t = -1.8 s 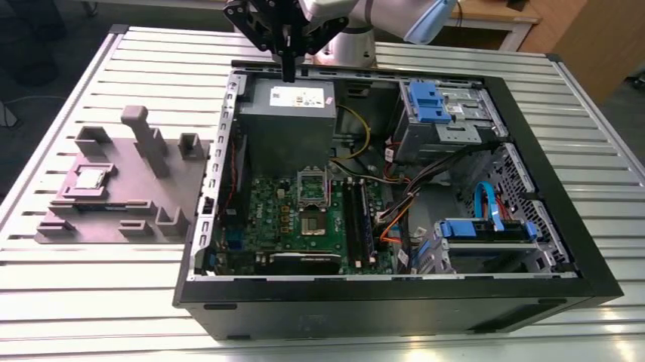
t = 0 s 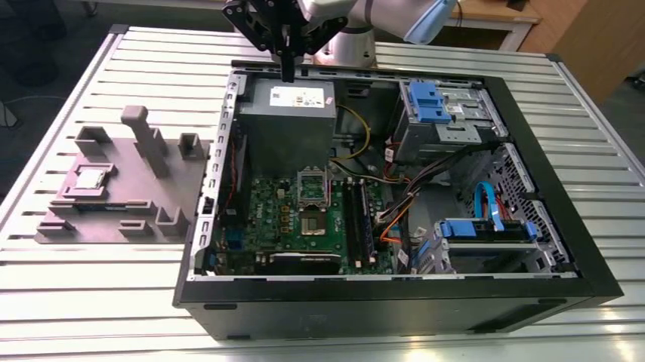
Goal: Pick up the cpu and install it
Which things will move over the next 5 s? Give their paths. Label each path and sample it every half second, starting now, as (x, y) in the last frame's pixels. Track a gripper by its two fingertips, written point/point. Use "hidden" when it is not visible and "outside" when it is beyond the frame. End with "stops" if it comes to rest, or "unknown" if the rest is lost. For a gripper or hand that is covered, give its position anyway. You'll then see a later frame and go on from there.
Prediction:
gripper: (289, 80)/(289, 80) (288, 80)/(288, 80) (287, 81)/(287, 81) (284, 81)/(284, 81) (281, 82)/(280, 82) (278, 82)/(278, 82) (275, 82)/(275, 82) (273, 82)/(272, 82) stops

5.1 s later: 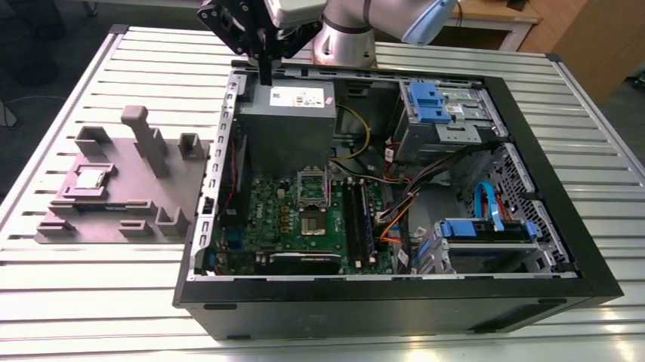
gripper: (268, 83)/(267, 83) (265, 84)/(264, 84) (263, 84)/(263, 84) (263, 84)/(263, 84) (263, 84)/(263, 84) (260, 84)/(260, 84) (256, 85)/(256, 85) (251, 85)/(251, 85) (245, 85)/(245, 85) (240, 85)/(240, 85) (235, 86)/(235, 86)

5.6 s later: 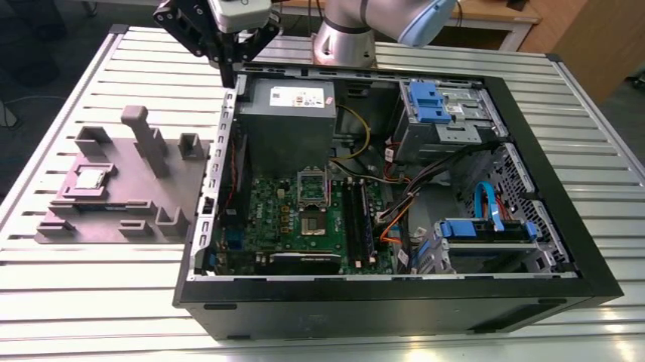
gripper: (231, 86)/(231, 86) (228, 87)/(228, 86) (225, 87)/(225, 87) (221, 87)/(221, 87) (213, 87)/(213, 87) (205, 88)/(205, 88) (201, 88)/(201, 88) (200, 88)/(200, 88) (200, 88)/(200, 88) (199, 88)/(198, 88) (194, 88)/(194, 88)

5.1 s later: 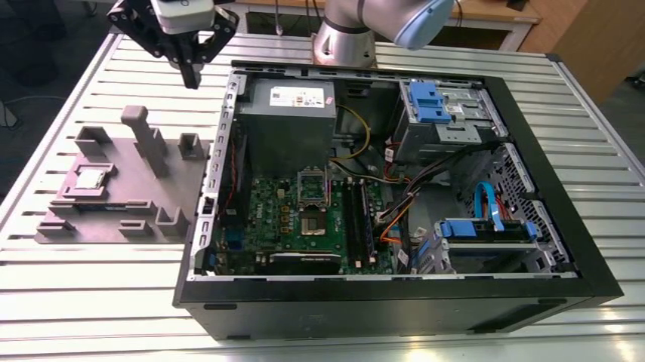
gripper: (193, 88)/(193, 88) (187, 87)/(187, 87) (180, 87)/(180, 87) (175, 87)/(174, 87) (170, 88)/(169, 88) (161, 88)/(161, 88) (145, 88)/(145, 88) (126, 88)/(126, 88) (107, 89)/(106, 89) (87, 89)/(87, 89) (68, 90)/(67, 90)

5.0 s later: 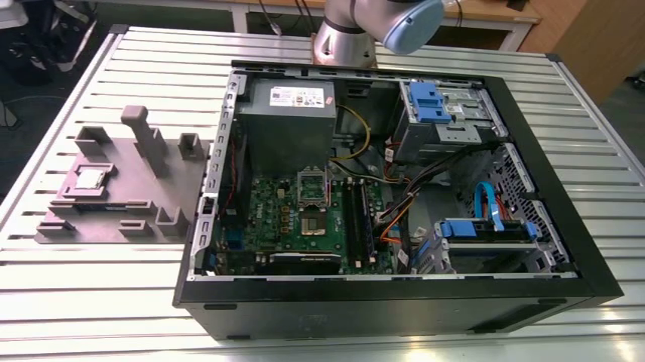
gripper: (68, 90)/(67, 90) (53, 90)/(53, 90) (49, 90)/(49, 90) (49, 90)/(49, 90) (47, 90)/(47, 90) (41, 90)/(41, 90) (37, 91)/(37, 91) (43, 91)/(31, 90) (53, 91)/(20, 88) stops

